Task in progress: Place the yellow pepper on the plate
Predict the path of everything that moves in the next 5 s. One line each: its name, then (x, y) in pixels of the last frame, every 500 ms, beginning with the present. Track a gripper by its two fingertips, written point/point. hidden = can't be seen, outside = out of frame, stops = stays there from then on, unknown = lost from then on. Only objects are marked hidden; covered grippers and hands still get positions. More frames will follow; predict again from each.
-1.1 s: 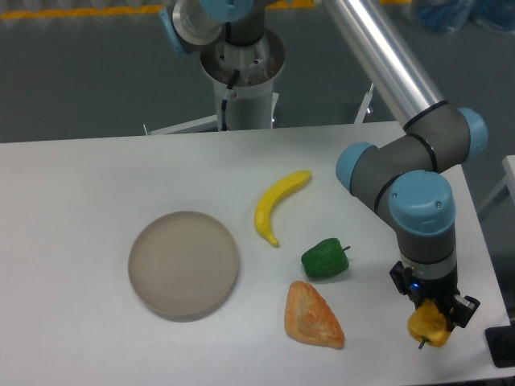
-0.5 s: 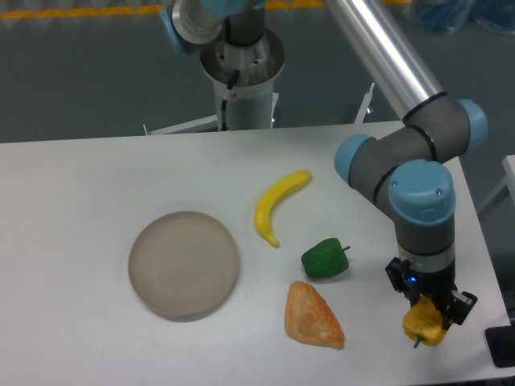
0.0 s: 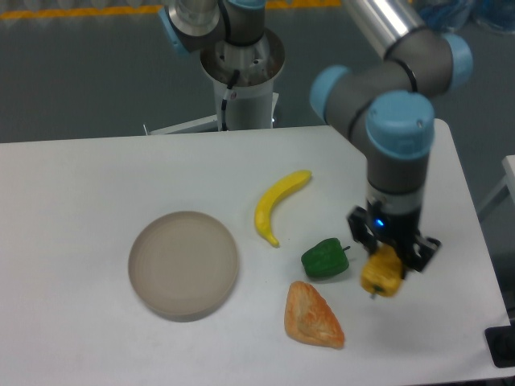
yellow pepper: (382, 272) (271, 254) (208, 267) (192, 270) (188, 269) stops
gripper: (406, 275)/(390, 267) (271, 246)/(254, 241) (217, 266)/(201, 261) (199, 268)/(185, 261) (200, 266)/(187, 259) (197, 265)/(183, 259) (202, 267)/(180, 257) (211, 266)/(172, 249) (306, 250)/(259, 243) (366, 251)/(317, 240) (369, 252)/(321, 240)

